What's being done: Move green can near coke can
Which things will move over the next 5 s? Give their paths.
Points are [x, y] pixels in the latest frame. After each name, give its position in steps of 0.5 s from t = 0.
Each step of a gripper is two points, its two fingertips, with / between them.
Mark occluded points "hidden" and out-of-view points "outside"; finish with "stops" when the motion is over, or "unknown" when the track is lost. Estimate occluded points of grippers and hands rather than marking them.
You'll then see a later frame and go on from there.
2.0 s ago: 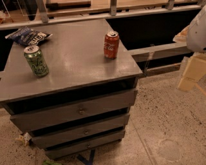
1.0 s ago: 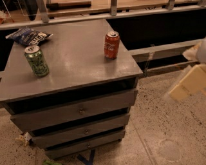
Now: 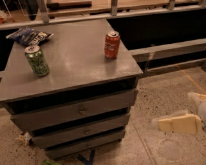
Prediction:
robot gripper with cream fingers: [152, 123]/[189, 94] [153, 116]/[193, 88] [151, 116]/[190, 88] [138, 116]/[179, 91] [122, 115]/[161, 85] [103, 112]/[139, 76] [84, 110]/[117, 66] [76, 105]/[111, 66] [69, 100]/[105, 65] [64, 95]/[99, 63] [59, 89]/[93, 61]

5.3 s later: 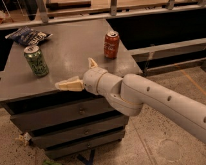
green soda can: [36, 61] [36, 61] [36, 61] [36, 61] [36, 61] [36, 61] [36, 61] [36, 61] [36, 60] [39, 60] [50, 60]
robot gripper with cream fingers: [56, 85]/[90, 59] [49, 83]/[83, 57] [41, 81]/[76, 55] [34, 79]/[69, 53] [28, 80]/[64, 54] [20, 81]/[56, 55] [17, 81]/[53, 54] [21, 75]/[50, 54] [25, 70]/[46, 55] [31, 66]/[47, 55] [42, 65]/[58, 56]

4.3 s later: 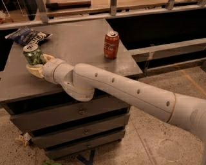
green soda can: [36, 60] [47, 60] [58, 60] [68, 59] [75, 57] [80, 55] [86, 54] [91, 54] [94, 56] [97, 57] [97, 57]
robot gripper with cream fingers: [27, 66]/[43, 55] [38, 65]/[54, 55] [49, 65]/[66, 56] [59, 64]/[76, 55] [66, 61]/[83, 53] [72, 59]/[89, 52] [78, 57]/[95, 51] [82, 57]/[99, 52] [85, 58]/[103, 54] [88, 58]/[105, 56] [88, 58]/[105, 56]

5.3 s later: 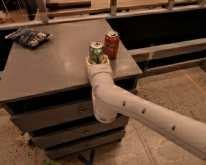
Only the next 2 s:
robot gripper with cream fingers: [88, 58]/[105, 56] [83, 60]/[108, 57] [72, 63]/[116, 58] [74, 65]/[119, 58] [76, 70]/[123, 61]

